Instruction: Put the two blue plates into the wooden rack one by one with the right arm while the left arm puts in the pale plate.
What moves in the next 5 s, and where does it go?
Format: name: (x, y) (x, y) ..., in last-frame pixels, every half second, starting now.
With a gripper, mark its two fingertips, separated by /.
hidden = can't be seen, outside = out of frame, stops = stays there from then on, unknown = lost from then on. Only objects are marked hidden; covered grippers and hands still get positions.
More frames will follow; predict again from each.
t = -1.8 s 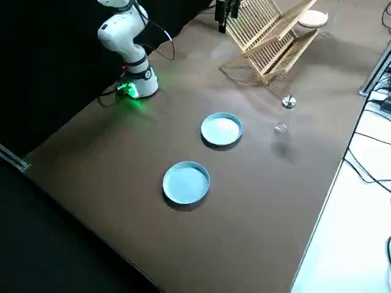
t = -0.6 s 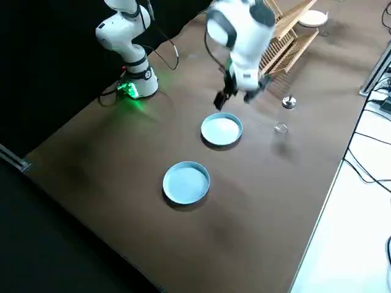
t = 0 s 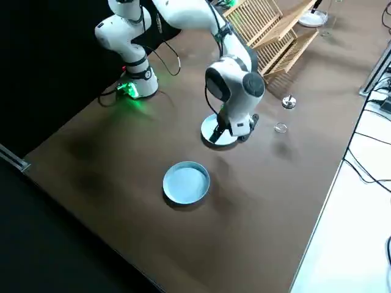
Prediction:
blue plate: (222, 129) (222, 129) (221, 120) (220, 108) (219, 96) (223, 68) (228, 36) (233, 16) (236, 21) (239, 25) (240, 28)
pale plate: (312, 18) (312, 19) hidden hidden hidden hidden hidden hidden hidden (267, 11) (267, 11)
left gripper: (212, 142)/(215, 134) (215, 145)/(217, 139) (216, 138)/(217, 133) (216, 125)/(217, 121) (216, 113)/(217, 109) (216, 84)/(217, 80) (216, 48)/(218, 45) (217, 23)/(219, 21) (221, 22)/(223, 20) (224, 23)/(226, 21) (225, 32)/(226, 29)

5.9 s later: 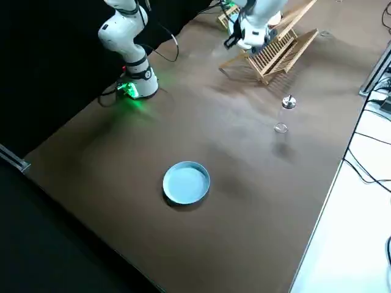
blue plate: (186, 183) (186, 183) (186, 183) (186, 183) (187, 181) (196, 168) (202, 145) (201, 94) (200, 42) (217, 19) (233, 15)
left gripper: (227, 48)/(226, 43) (205, 113)/(201, 107) (183, 178)/(177, 171) (173, 191)/(174, 184) (166, 201)/(172, 193) (177, 187)/(181, 182) (186, 164)/(188, 160) (188, 113)/(189, 109) (189, 62)/(190, 57) (203, 30)/(204, 26) (218, 19)/(219, 17)

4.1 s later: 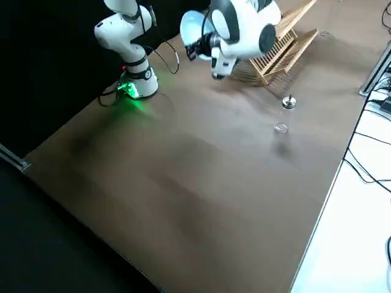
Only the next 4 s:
blue plate: (200, 35) (219, 17) (235, 15) (241, 21) (243, 26) (244, 28) stops
left gripper: (189, 55)/(190, 51) (205, 26)/(206, 23) (220, 19)/(221, 17) (226, 23)/(227, 20) (228, 28)/(230, 25) (229, 29)/(232, 25) (231, 30)/(234, 25) (238, 38)/(237, 32) (244, 45)/(240, 37)

